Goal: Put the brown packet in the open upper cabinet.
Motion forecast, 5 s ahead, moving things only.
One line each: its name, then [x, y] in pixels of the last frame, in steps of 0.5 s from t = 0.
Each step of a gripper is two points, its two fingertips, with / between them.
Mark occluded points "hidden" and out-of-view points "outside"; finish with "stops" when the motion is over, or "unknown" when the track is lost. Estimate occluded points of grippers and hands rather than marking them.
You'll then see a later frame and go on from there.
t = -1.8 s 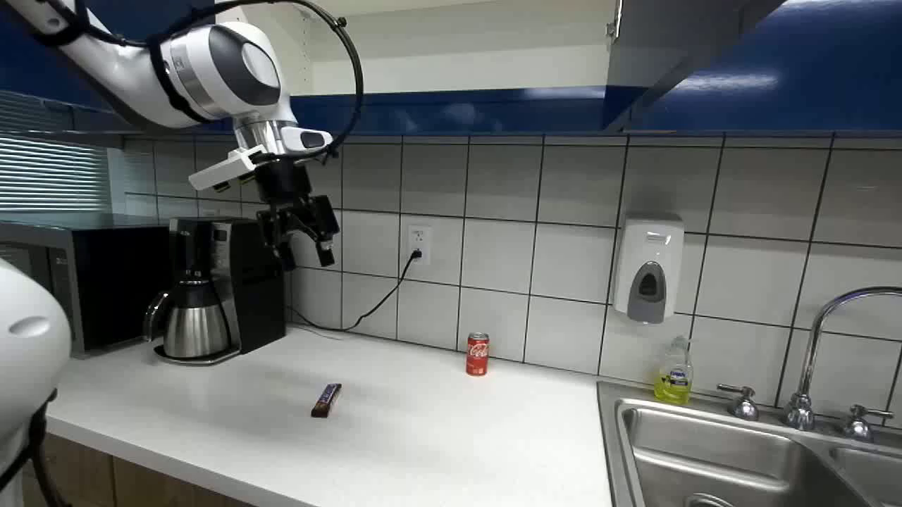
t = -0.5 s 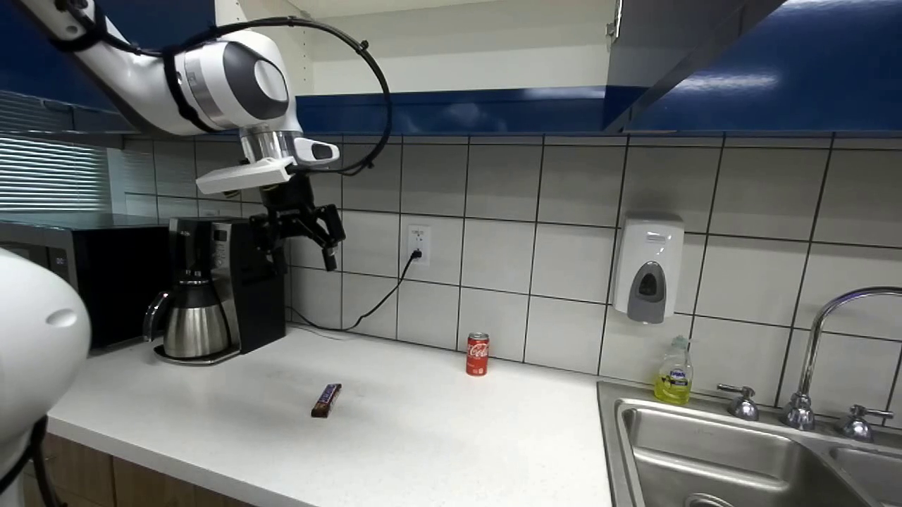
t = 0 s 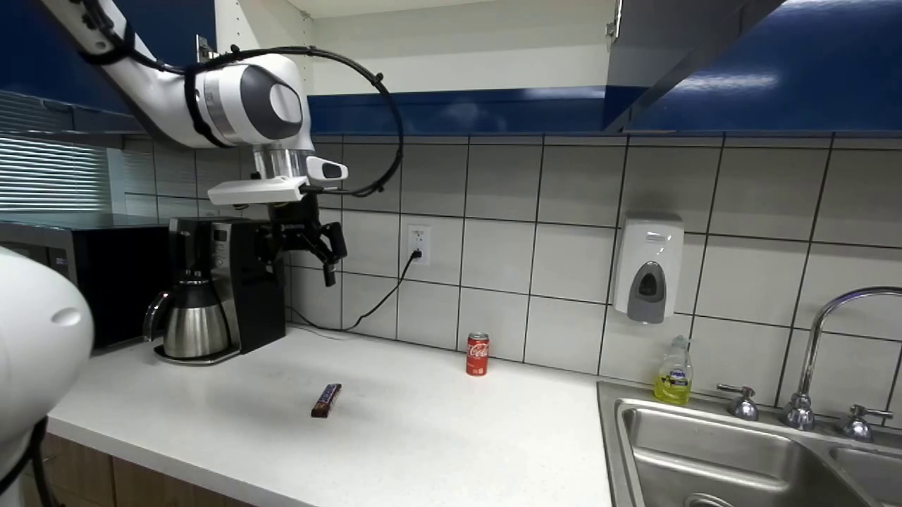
gripper: [331, 284]/[283, 286] [330, 292]/[284, 293] [329, 300]/[283, 301] [329, 302]/[283, 303] [331, 323]/[286, 323] [336, 342]/[293, 341] [340, 360]/[298, 358] [338, 379]/[297, 377] [340, 392]/[299, 390] [341, 396]/[301, 395] [343, 397]/[304, 396]

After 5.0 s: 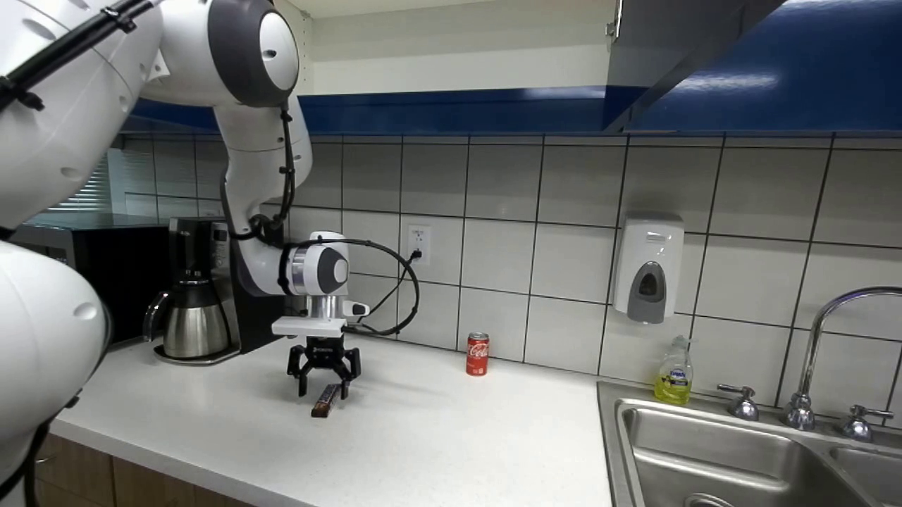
brown candy bar packet: [326, 400] [325, 400] [324, 400] [323, 399] [325, 384] [318, 377] [307, 375] [297, 372] [295, 345] [295, 267] [299, 165]
gripper: [343, 397]/[304, 396] [345, 398]/[308, 397] [332, 404]/[317, 403] [331, 403]/[318, 402] [333, 389]/[320, 389] [332, 371]/[319, 371] [319, 376]/[304, 376] [304, 380]/[288, 380] [305, 352]/[288, 352] [307, 272]/[289, 273] [311, 168]/[293, 169]

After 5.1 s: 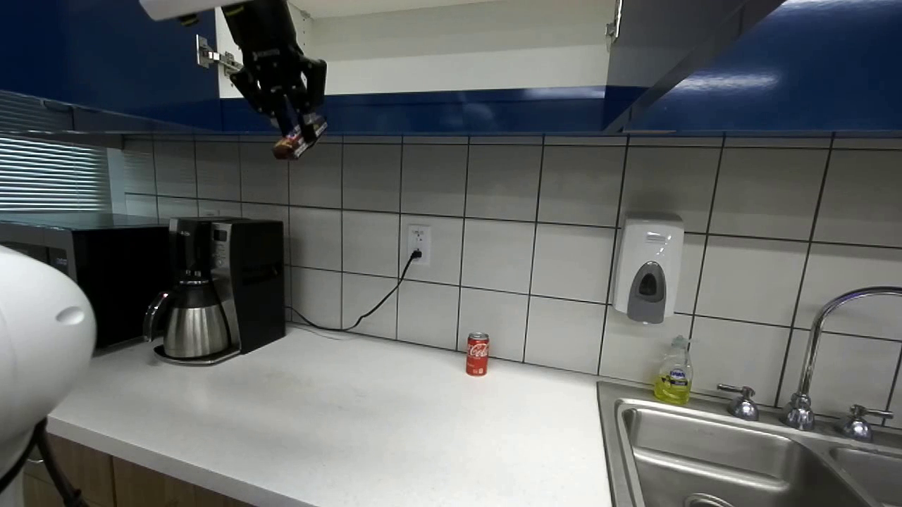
brown candy bar packet: [300, 137] [313, 69] [326, 49] [338, 52] [351, 56] [366, 63] [376, 72] [383, 81] [383, 89] stops
gripper: [313, 139]/[296, 141] [322, 60]/[305, 62] [343, 53]/[328, 56] [354, 64]/[340, 66] [360, 60]/[347, 62] [375, 65]/[362, 67] [383, 77]/[372, 78] [392, 85]/[381, 87] [402, 86]/[375, 90] [404, 80]/[373, 85] [402, 66]/[370, 72]

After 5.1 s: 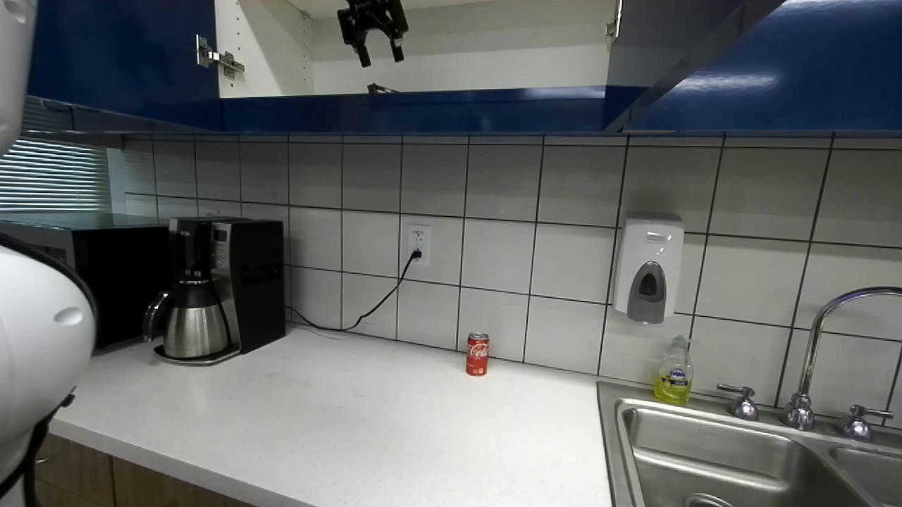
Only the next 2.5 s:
gripper: [401, 61]/[369, 67] [390, 53]/[357, 59] [372, 47]/[336, 55] [348, 67]/[307, 73] [334, 122]/[286, 125] [324, 184]/[271, 186]

